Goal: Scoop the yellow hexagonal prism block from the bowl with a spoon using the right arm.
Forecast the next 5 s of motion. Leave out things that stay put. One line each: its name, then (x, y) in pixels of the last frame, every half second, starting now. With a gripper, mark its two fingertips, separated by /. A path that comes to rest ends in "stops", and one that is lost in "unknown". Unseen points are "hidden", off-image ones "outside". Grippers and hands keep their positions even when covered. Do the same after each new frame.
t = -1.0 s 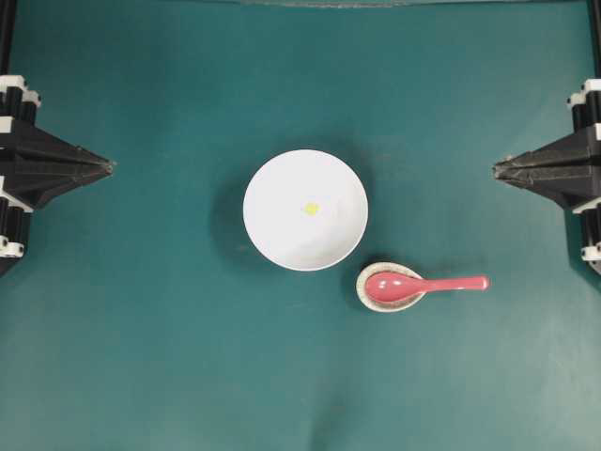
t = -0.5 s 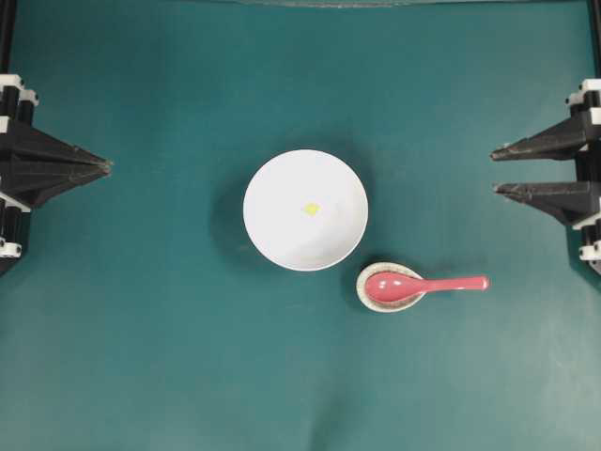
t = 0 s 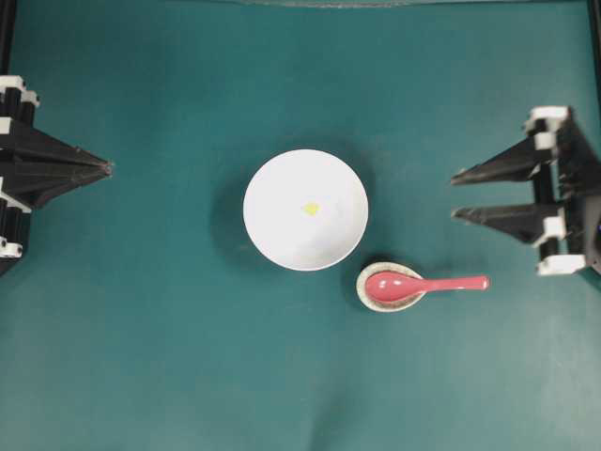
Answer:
red plastic spoon: (422, 286) (422, 286) (422, 286) (422, 286) (422, 286) (421, 285) (418, 282) (412, 271) (390, 228) (379, 218) (367, 209)
robot's right gripper: (459, 229)/(454, 170) (430, 268)/(424, 215) (432, 295)/(428, 246) (436, 305)/(433, 258) (438, 309)/(435, 262) (437, 304)/(435, 265) (435, 298)/(433, 266) (434, 289)/(431, 255) (407, 231)/(409, 199) (380, 206)/(384, 176) (371, 195)/(378, 165)

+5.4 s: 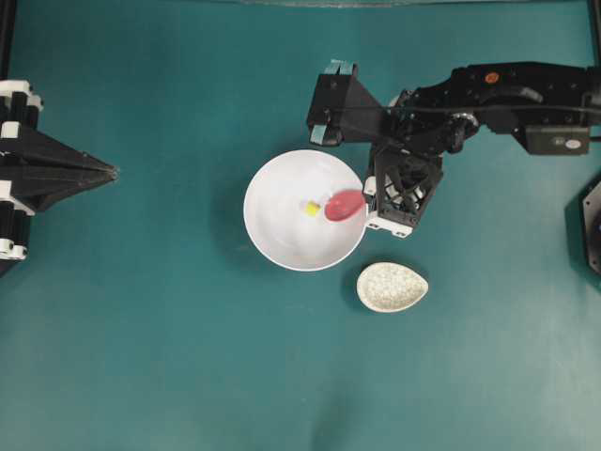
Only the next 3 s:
red plastic spoon: (358, 200) (344, 204) (319, 203) (306, 198) (306, 192) (320, 182) (334, 172)
yellow hexagonal block: (312, 209) (304, 208) (275, 208) (264, 203) (266, 196) (280, 185) (295, 174)
robot's right gripper: (367, 207)/(374, 177) (353, 210)/(360, 180) (321, 207)/(328, 177) (304, 202)/(312, 173) (300, 196)/(307, 165) (340, 182)/(345, 146) (352, 183)/(357, 148)

